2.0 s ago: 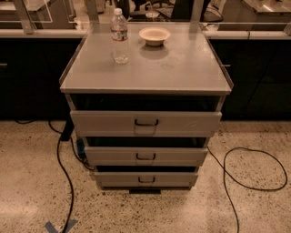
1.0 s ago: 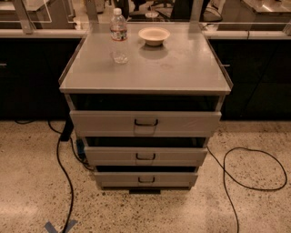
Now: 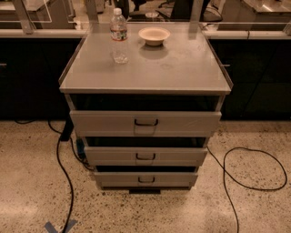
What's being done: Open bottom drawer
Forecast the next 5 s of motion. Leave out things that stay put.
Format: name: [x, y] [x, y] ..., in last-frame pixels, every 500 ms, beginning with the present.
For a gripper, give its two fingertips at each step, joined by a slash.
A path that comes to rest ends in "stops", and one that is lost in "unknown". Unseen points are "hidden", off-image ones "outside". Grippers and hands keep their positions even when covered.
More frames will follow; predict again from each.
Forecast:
robot gripper with yellow fingers: outside [268, 139]/[289, 212] [252, 147]/[287, 220] [256, 150]/[289, 223] [260, 155]/[289, 228] [265, 159]/[289, 231] [271, 160]/[289, 231] [277, 165]/[289, 231] [268, 176]/[289, 231] [269, 178]/[288, 231] [263, 185]/[281, 231]

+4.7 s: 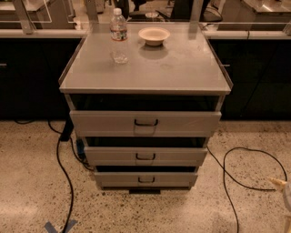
robot gripper with yellow fingers: [269, 179]/[288, 231] [260, 189]/[278, 231] [251, 194]/[269, 231] [242, 198]/[261, 231] [236, 201]/[255, 231] [228, 204]/[246, 231] [223, 206]/[241, 231] [219, 205]/[236, 231] [217, 205]/[235, 231] [216, 205]/[233, 231] [213, 204]/[230, 231]

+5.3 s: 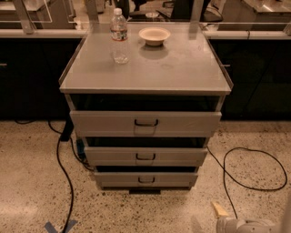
robot gripper with yellow fingers: [212, 203]/[226, 231] [196, 200]/[205, 231] [194, 198]/[200, 231] [193, 196]/[196, 231] [194, 195]/[197, 231] [198, 194]/[200, 231] [202, 193]/[203, 231] [212, 190]/[209, 230] [220, 190]/[214, 227] [221, 190]/[215, 228] [220, 193]/[216, 230]

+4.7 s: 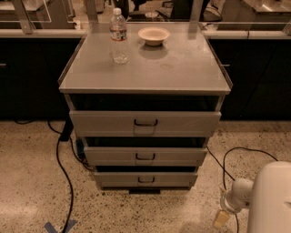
robot gripper with yellow fingers: [221, 190]/[216, 227] [220, 194]/[217, 231] [217, 195]/[217, 231] [214, 196]/[218, 231] [209, 198]/[220, 231] [207, 199]/[220, 231] [205, 201]/[220, 231] [202, 203]/[219, 231] stops

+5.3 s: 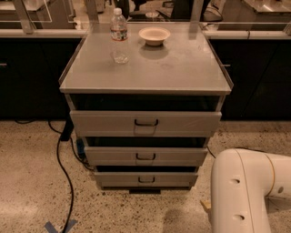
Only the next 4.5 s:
robot gripper with yellow fingers: [201, 201]/[217, 231] [195, 196]/[212, 231] [192, 194]/[209, 231] [189, 192]/[206, 230] [184, 189]/[201, 226] [180, 186]/[197, 223] [177, 185]/[193, 221] [175, 184]/[190, 219] [174, 180]/[188, 215] [174, 176]/[186, 210]

